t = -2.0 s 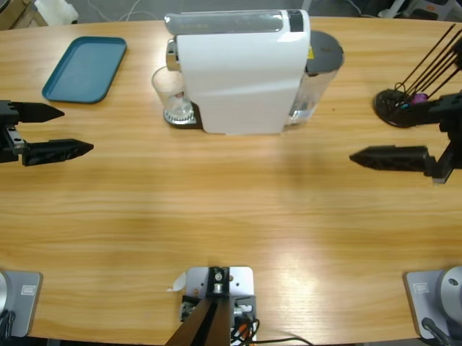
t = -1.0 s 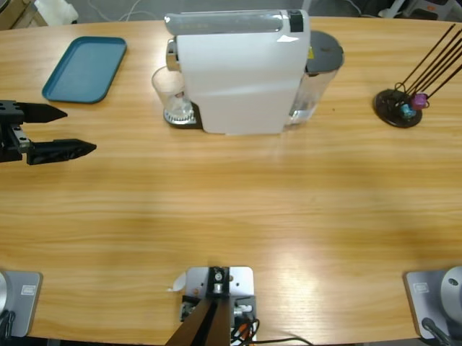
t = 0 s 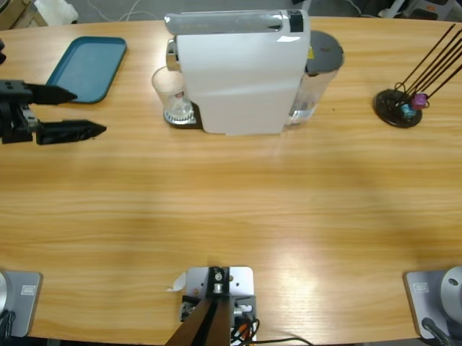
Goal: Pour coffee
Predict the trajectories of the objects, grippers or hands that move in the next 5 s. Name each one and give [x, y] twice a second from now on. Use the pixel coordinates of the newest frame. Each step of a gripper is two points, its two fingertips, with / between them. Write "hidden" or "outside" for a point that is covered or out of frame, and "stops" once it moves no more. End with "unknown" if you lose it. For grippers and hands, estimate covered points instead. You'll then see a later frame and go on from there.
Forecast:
robot's left gripper: [58, 96]/[84, 129] [59, 90]/[86, 123] [59, 90]/[85, 123] [56, 88]/[83, 120] [58, 76]/[84, 108] [75, 69]/[99, 104] [78, 70]/[103, 105] [79, 70]/[103, 106] [80, 70]/[104, 106] [85, 74]/[106, 111] [86, 82]/[106, 119]
robot's right gripper: outside [303, 7]/[303, 7] [305, 3]/[305, 3] [288, 9]/outside [338, 106]/[379, 70] [339, 159]/[374, 122] [347, 158]/[382, 120] [348, 163]/[383, 125] [347, 160]/[382, 121] [362, 156]/[397, 116] [361, 156]/[396, 115]

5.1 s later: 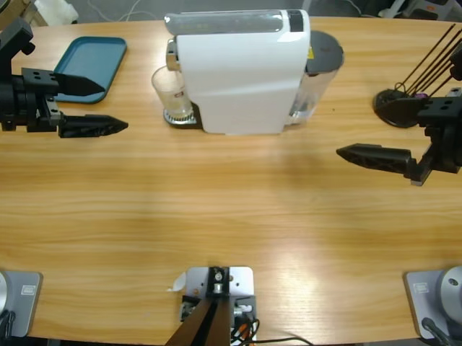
robot's left gripper: [86, 85]/[106, 123] [86, 87]/[107, 124] [84, 87]/[106, 124] [83, 86]/[105, 122] [82, 86]/[105, 122] [73, 83]/[98, 120] [71, 81]/[96, 118] [71, 80]/[97, 118] [102, 56]/[123, 95] [137, 49]/[153, 86] [159, 58]/[171, 92]
robot's right gripper: [360, 155]/[395, 115] [354, 152]/[389, 113] [356, 154]/[392, 115] [362, 158]/[399, 118] [365, 160]/[401, 119] [366, 167]/[401, 126] [366, 167]/[402, 126] [366, 167]/[402, 126] [346, 155]/[383, 117] [338, 152]/[374, 115] [336, 150]/[373, 116]

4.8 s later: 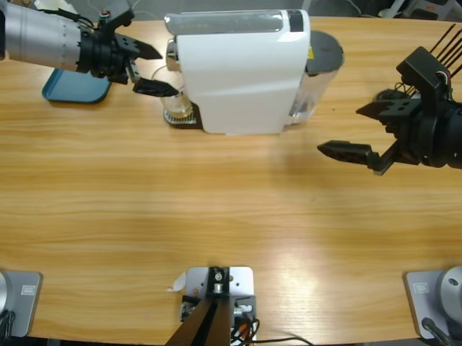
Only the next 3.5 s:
clear glass cup: [173, 94] [173, 94] [173, 94] [173, 92] [130, 73] [87, 54] [78, 57] [81, 60]
robot's left gripper: [151, 53]/[165, 89] [165, 67]/[175, 101] [166, 67]/[177, 95] [168, 78]/[172, 89] [154, 80]/[154, 80] [84, 42]/[84, 42] [71, 53]/[71, 53] [53, 49]/[86, 51]
robot's right gripper: [336, 151]/[373, 116] [332, 153]/[368, 120] [332, 152]/[368, 120] [332, 151]/[367, 119] [331, 152]/[367, 119] [330, 144]/[366, 112] [330, 145]/[365, 113] [334, 144]/[369, 111]

